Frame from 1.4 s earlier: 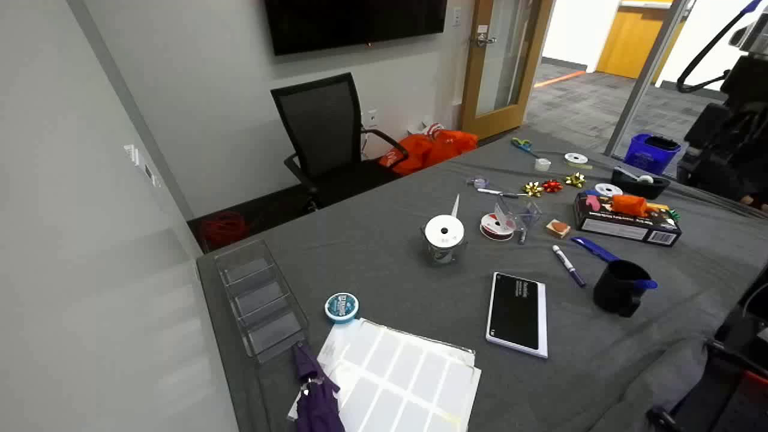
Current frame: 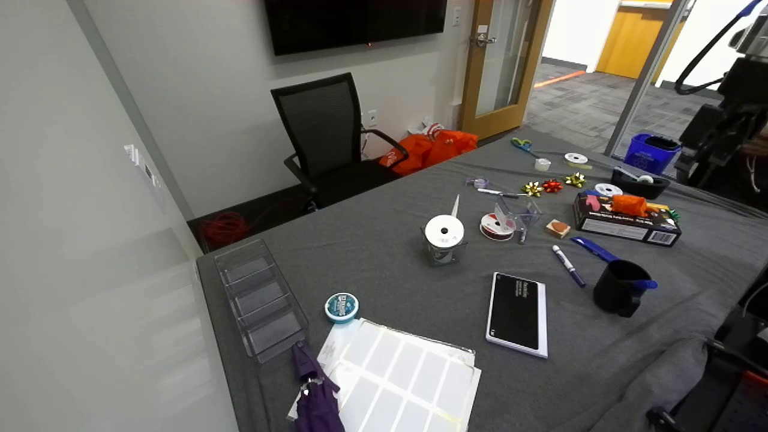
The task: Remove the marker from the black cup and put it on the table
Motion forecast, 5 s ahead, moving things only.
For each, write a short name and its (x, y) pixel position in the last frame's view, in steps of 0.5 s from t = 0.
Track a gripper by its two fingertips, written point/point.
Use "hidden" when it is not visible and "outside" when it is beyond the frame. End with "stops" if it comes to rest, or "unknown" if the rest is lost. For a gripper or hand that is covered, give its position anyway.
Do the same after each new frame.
grey marker with blue cap: (629, 286) (629, 286) (629, 286) (629, 286) (629, 286) (629, 286) (630, 286) (636, 285) (655, 282) (692, 265) (644, 223)
gripper: (714, 163)/(683, 168) (700, 188)/(658, 189) (691, 231)/(647, 227) (680, 255)/(636, 248) (673, 272)/(629, 262) (668, 286)/(625, 273) (654, 291)/(632, 285) (647, 290)/(638, 287) (670, 288)/(659, 285) (709, 270)/(698, 266) (661, 229)/(651, 224)

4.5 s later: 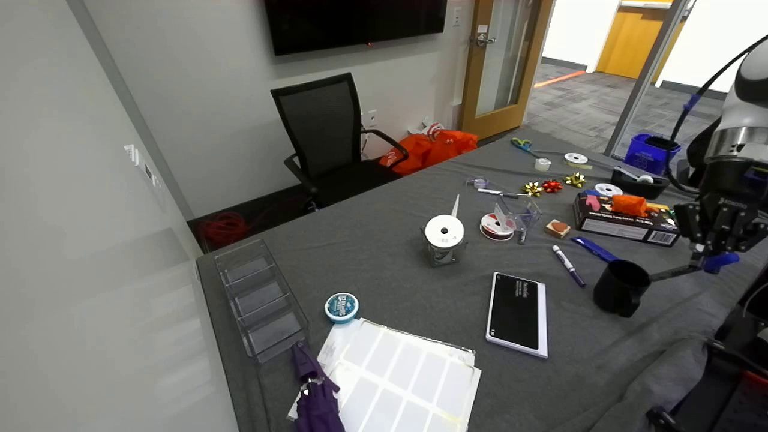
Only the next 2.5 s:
grey marker with blue cap: (695, 268) (648, 226) (570, 199) (539, 214) (538, 219) (536, 224)
gripper: (708, 272)/(697, 268) (667, 233)/(658, 227) (575, 202)/(567, 196) (548, 217)/(541, 212) (544, 229)/(537, 225) (549, 233)/(543, 229)

